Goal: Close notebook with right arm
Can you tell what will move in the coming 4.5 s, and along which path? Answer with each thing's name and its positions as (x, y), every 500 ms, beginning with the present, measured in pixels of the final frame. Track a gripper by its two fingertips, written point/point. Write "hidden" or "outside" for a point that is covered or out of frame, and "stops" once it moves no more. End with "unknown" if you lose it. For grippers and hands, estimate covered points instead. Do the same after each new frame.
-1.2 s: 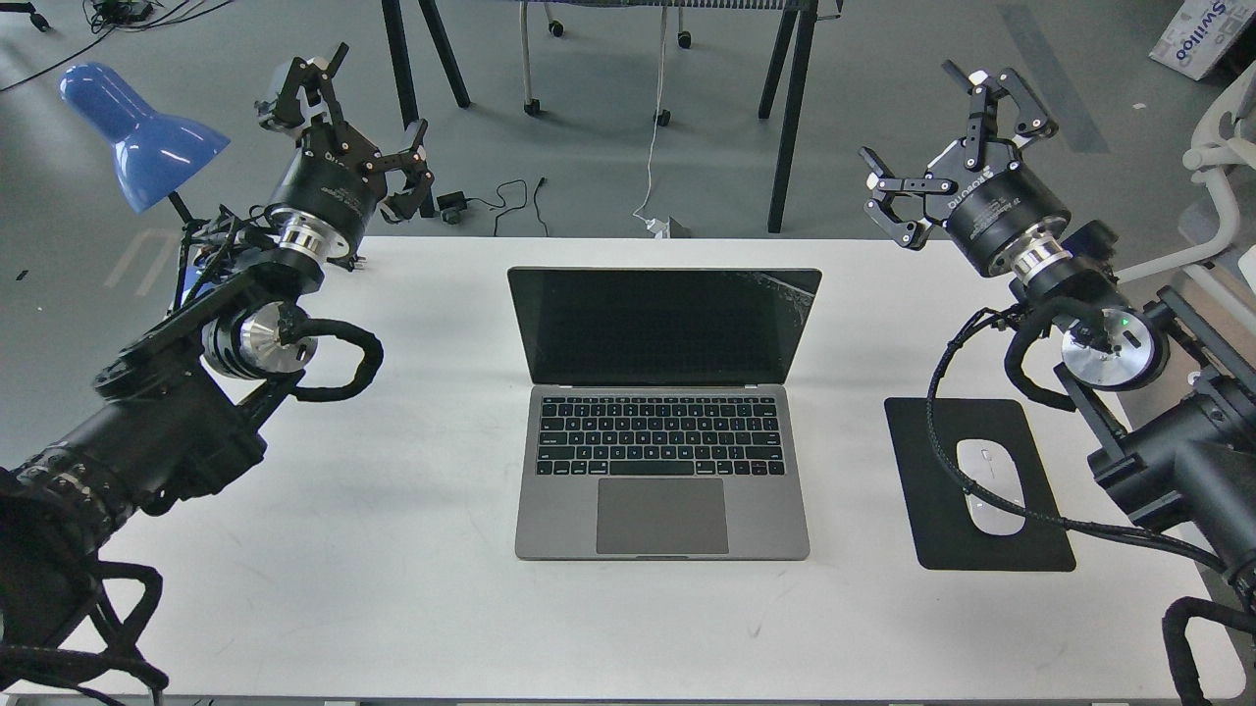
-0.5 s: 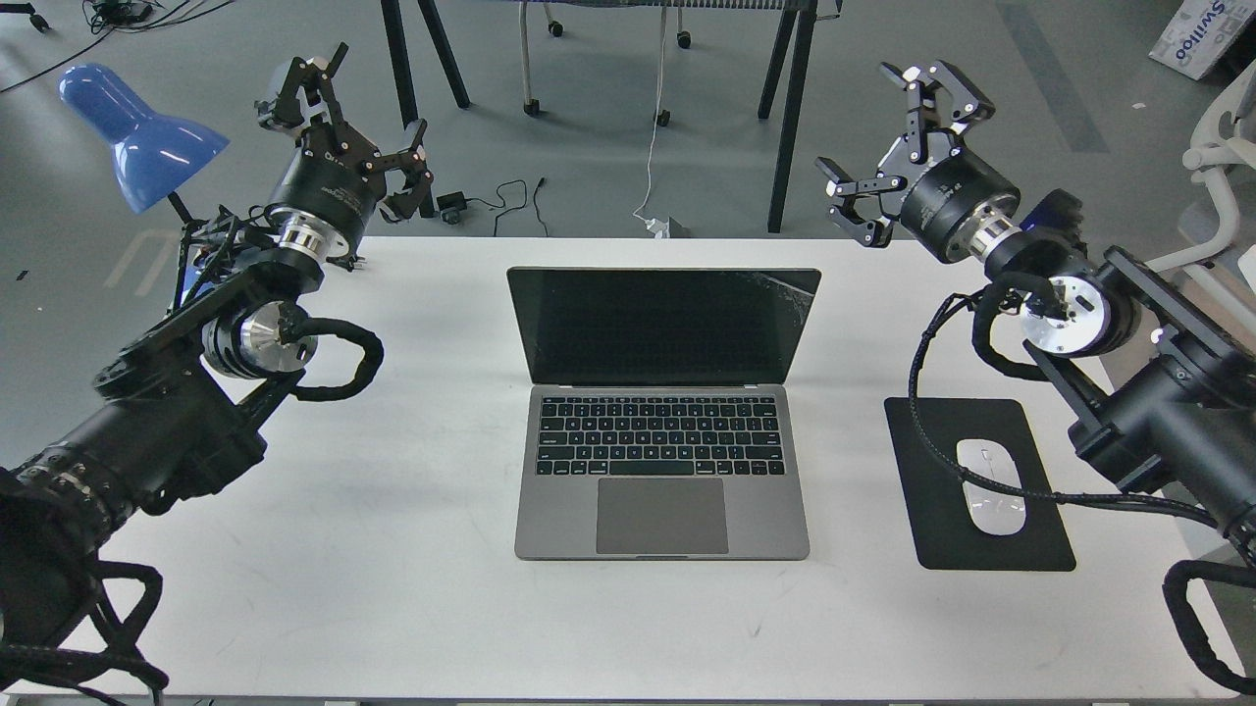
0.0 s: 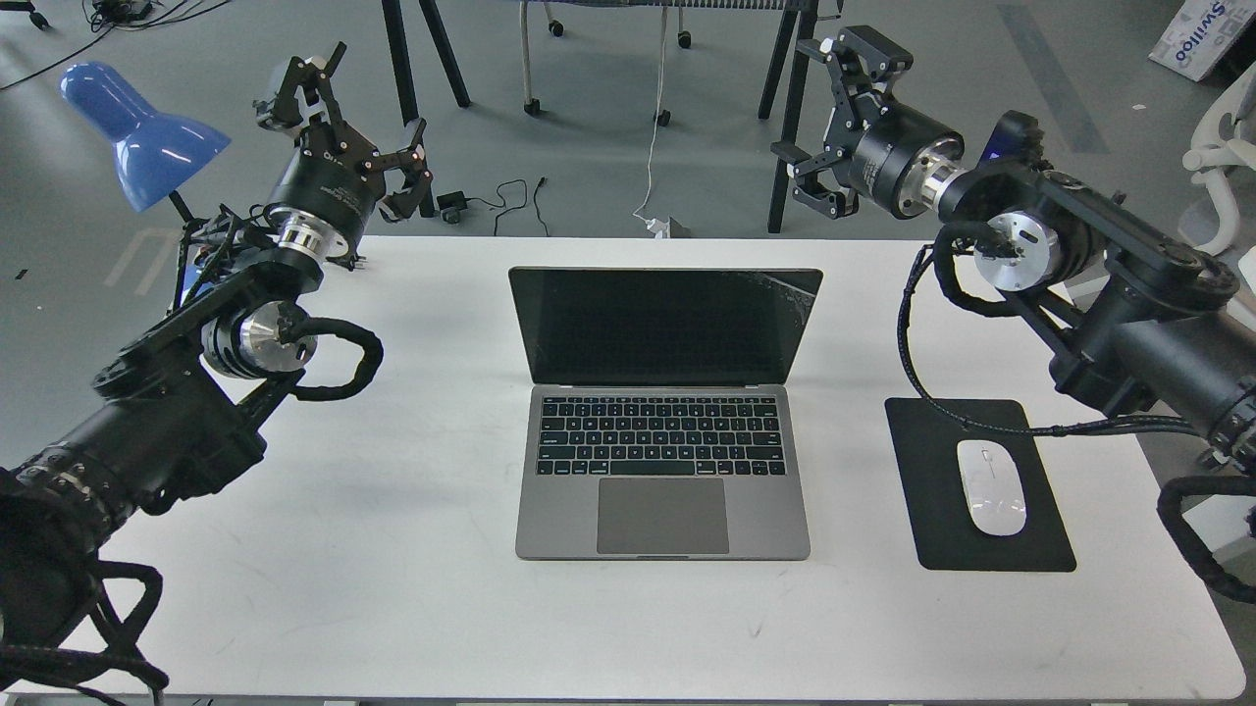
grey laptop: (663, 412) (663, 412) (663, 418) (663, 435) (663, 456) (663, 466) stops
robot's right gripper: (806, 46)/(780, 140) (743, 90)/(740, 177) (704, 152)/(723, 229) (695, 204)/(721, 278) (665, 278)/(700, 345) (662, 363)/(706, 421) (673, 419)/(724, 464) (686, 450)/(741, 490) (679, 299)/(724, 350) (881, 13)/(839, 108)

